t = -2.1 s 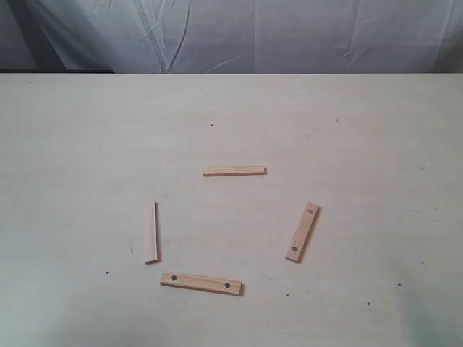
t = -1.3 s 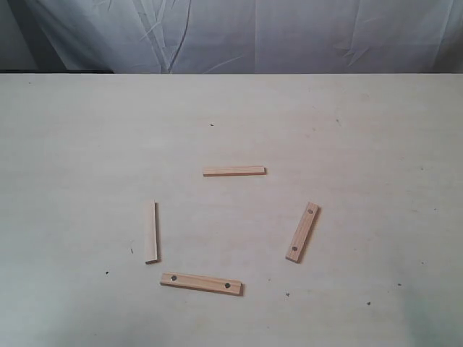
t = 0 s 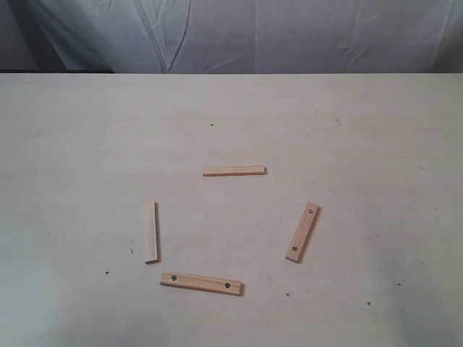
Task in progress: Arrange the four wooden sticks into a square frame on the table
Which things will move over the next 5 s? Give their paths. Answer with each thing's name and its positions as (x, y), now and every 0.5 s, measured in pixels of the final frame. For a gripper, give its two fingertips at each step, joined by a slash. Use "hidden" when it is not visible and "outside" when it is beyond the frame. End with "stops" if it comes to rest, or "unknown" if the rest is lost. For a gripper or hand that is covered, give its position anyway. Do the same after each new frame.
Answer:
wooden stick with two dots: (302, 232) (302, 232) (302, 232) (302, 232) (303, 233) (305, 234) (282, 190) (260, 181) (261, 186) (263, 190) (263, 190)
robot's right gripper: outside outside (378, 157)/(378, 157) (302, 195)/(314, 198) (289, 223)/(325, 235) (298, 233)/(313, 238) (269, 167)/(284, 167) (252, 185)/(265, 184) (255, 188)/(268, 188) (247, 185)/(277, 186) (298, 136)/(298, 136)

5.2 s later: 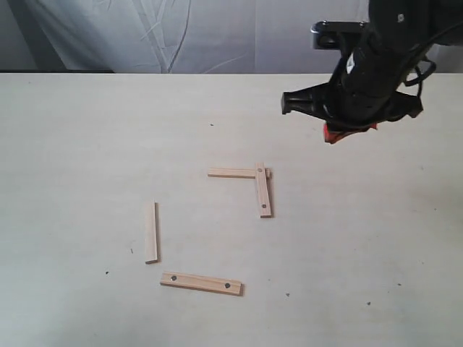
plain wooden stick: (151, 233) (151, 233) (151, 233) (151, 233) (151, 233) (151, 233) (150, 233) (148, 232) (145, 232) (187, 181) (210, 188)
robot's left gripper: outside outside outside outside outside (149, 208)/(149, 208) (134, 214)/(164, 210) (135, 229)/(165, 225) (144, 231)/(159, 229) (184, 175)/(198, 174) (208, 184)/(221, 184)
robot's right gripper: (326, 137)/(327, 137) (373, 162)/(373, 162) (372, 159)/(372, 159) (371, 158)/(372, 158) (367, 156)/(367, 156) (362, 153)/(363, 153) (362, 152)/(362, 152) (361, 151)/(361, 151) (360, 149)/(360, 149) stops

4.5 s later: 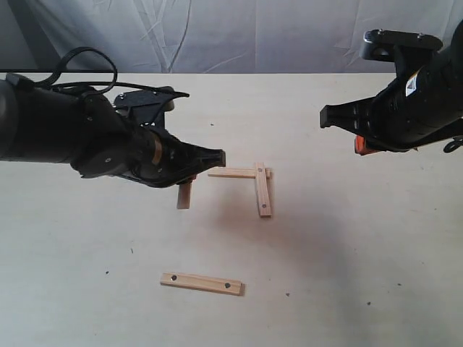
plain wooden stick: (239, 173) (239, 173) (237, 178) (235, 184) (235, 184) hidden hidden (235, 184) stops
wooden stick with two dots: (263, 190) (263, 190) (253, 200) (243, 209) (243, 209) hidden hidden (243, 209) stops
plain wooden stick: (187, 181) (210, 188) (211, 190) (212, 192) (212, 192) hidden hidden hidden (212, 192) hidden hidden
wooden stick with two dots: (201, 283) (201, 283) (201, 283) (201, 283) (201, 283) (201, 283) (201, 283) (201, 283) (202, 230) (206, 209) (211, 211)
robot's left gripper: (184, 175)/(198, 174) (208, 184)/(221, 184) (213, 186)/(226, 186) (203, 185)/(224, 186) (139, 148)/(157, 155) (94, 151)/(94, 151) (100, 149)/(100, 149) (101, 145)/(101, 146) (101, 144)/(101, 144) stops
robot's right gripper: (359, 148)/(360, 148) (359, 146)/(359, 146) (357, 145)/(357, 145) (356, 145)/(356, 145) (336, 152)/(337, 152) (208, 257)/(208, 257) (187, 292)/(199, 268) (195, 299)/(204, 269) (195, 277)/(200, 262) (203, 215)/(211, 203) (207, 217)/(215, 206)

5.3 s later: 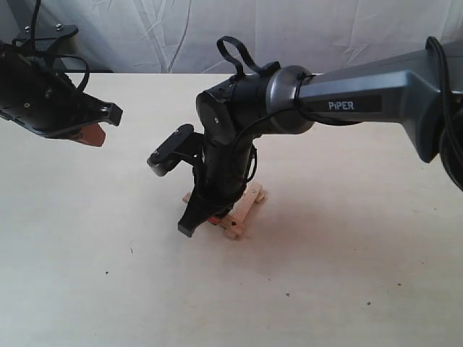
wooden stick with two dots: (243, 210) (253, 215) (251, 214) stops
wooden stick with two dots: (214, 213) (227, 221) (224, 219) stops
robot's left gripper: (102, 141)/(102, 141) (104, 141)/(104, 141) (104, 141)/(104, 141) (104, 141)/(104, 141) (104, 138)/(104, 138) (77, 102)/(78, 102) outside outside stops
robot's right gripper: (210, 223)/(218, 212) (223, 230)/(232, 219) (232, 228)/(239, 216) (220, 226)/(229, 215) (229, 172)/(239, 166) (376, 156)/(377, 156) (457, 139)/(457, 139) outside outside outside outside

